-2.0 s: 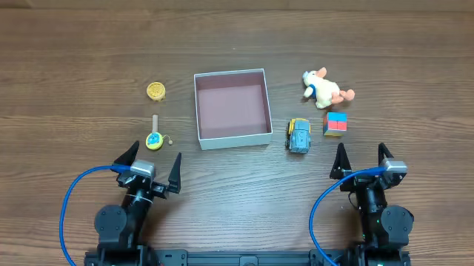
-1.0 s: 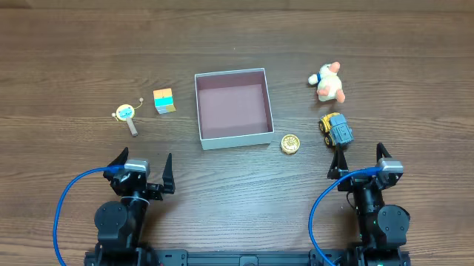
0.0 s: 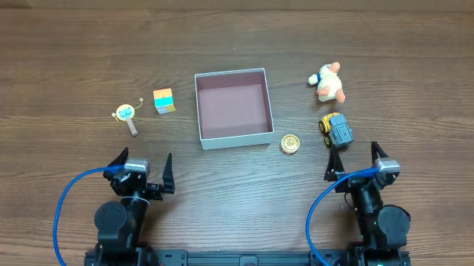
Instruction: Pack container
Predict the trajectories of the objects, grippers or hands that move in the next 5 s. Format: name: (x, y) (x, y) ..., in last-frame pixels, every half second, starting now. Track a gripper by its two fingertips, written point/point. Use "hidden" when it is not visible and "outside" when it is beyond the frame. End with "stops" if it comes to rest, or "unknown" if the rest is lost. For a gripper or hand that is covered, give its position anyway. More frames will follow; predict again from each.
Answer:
blue and yellow toy truck: (336, 129) (336, 129) (336, 129) (336, 129) (336, 129) (336, 129) (336, 129) (336, 129) (328, 116) (317, 97) (267, 93)
right gripper: (333, 145)/(374, 142) (325, 140)/(366, 128) (323, 124)/(364, 115) (326, 124)/(364, 116) (325, 131)/(358, 121) (327, 133)/(358, 122) (329, 134)/(358, 124) (331, 132)/(353, 125) (322, 119)/(343, 113) (310, 98)/(332, 94) (258, 97)/(280, 93)

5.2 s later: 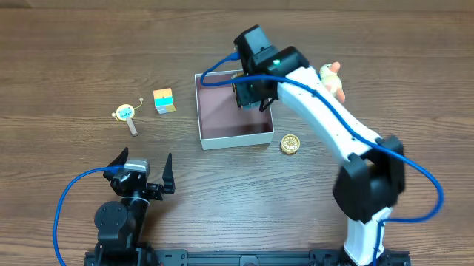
blue and yellow toy truck: (247, 91) (249, 98) (251, 105) stops
plush duck: (328, 82) (328, 82) (328, 82) (328, 82) (328, 82) (329, 80) (274, 81) (225, 90) (217, 116) stops
right gripper: (237, 96)/(258, 92) (237, 99)/(262, 95) (254, 81)/(289, 76) (316, 54)/(357, 58) (319, 76)/(353, 82) (326, 78)/(345, 82) (274, 82)/(290, 83) (240, 80)/(263, 77) (270, 59)/(313, 56) (301, 119)/(340, 124) (290, 143)/(325, 140)

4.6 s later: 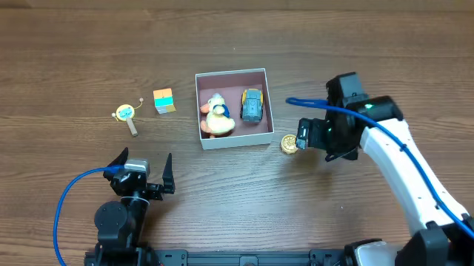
round yellow wheel toy: (290, 144) (290, 144) hidden hidden (290, 144) (290, 144) (290, 144) (290, 144) (290, 144) (310, 142) (329, 141)
right gripper: (301, 137)/(339, 142) (288, 144)/(322, 139) (282, 149)/(311, 138) (281, 150)/(308, 137) (287, 144)/(310, 134) (306, 130)/(323, 128) (291, 126)/(298, 130) (286, 138)/(297, 144) (285, 141)/(296, 147) (302, 139)/(316, 145) (319, 137)/(337, 143)

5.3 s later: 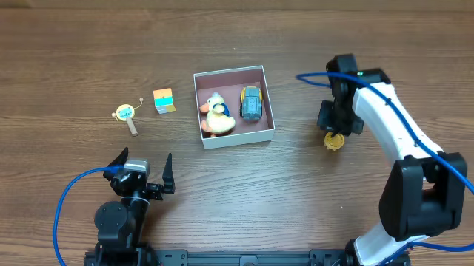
round yellow wheel toy: (334, 140) (334, 140) (333, 140) hidden hidden (241, 112) (252, 125) (260, 125) stops
left gripper: (127, 148)/(170, 154) (127, 148)/(170, 154) (127, 148)/(170, 154) (127, 148)/(170, 154) (127, 148)/(170, 154) (127, 148)/(170, 154) (127, 148)/(170, 154) (127, 148)/(170, 154) (127, 148)/(170, 154) (127, 133)/(171, 138) (128, 114)/(172, 117)
right gripper: (323, 126)/(342, 133) (324, 124)/(355, 132) (319, 134)/(345, 140) (299, 127)/(317, 130) (254, 110)/(273, 109) (232, 111)/(250, 108) (246, 85)/(283, 81) (299, 68)/(337, 71) (363, 80)/(396, 94) (378, 87)/(410, 104) (375, 92)/(406, 109)

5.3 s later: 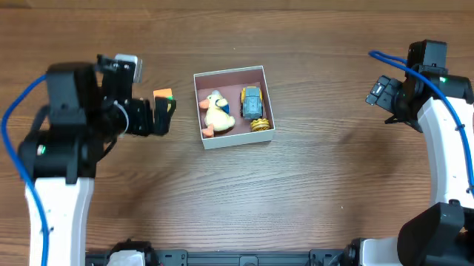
multicolored puzzle cube: (164, 101) (164, 101) (164, 101) (164, 101) (165, 96) (169, 68) (226, 76) (234, 103) stops
left gripper: (129, 100)/(173, 103) (128, 92)/(168, 90) (133, 89)/(171, 85) (144, 100)/(178, 96) (152, 95)/(175, 91) (154, 67)/(178, 64) (207, 65)/(236, 69) (204, 65)/(244, 75) (108, 88)/(142, 77) (118, 107)/(150, 95) (111, 120)/(144, 106)

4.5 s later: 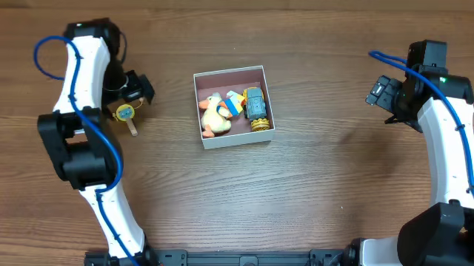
small yellow rattle drum: (127, 116) (127, 116) (127, 116) (127, 116) (127, 116) (127, 116) (126, 120) (180, 83) (217, 89) hidden (219, 96)
left gripper: (118, 107)/(150, 95) (111, 120)/(144, 106) (112, 126)/(142, 112) (121, 126)/(151, 112) (123, 126)/(153, 112) (123, 124)/(144, 115) (122, 126)/(137, 118) (174, 83)/(190, 80) (207, 87)/(243, 89) (201, 100)/(236, 106) (208, 137)/(241, 151)

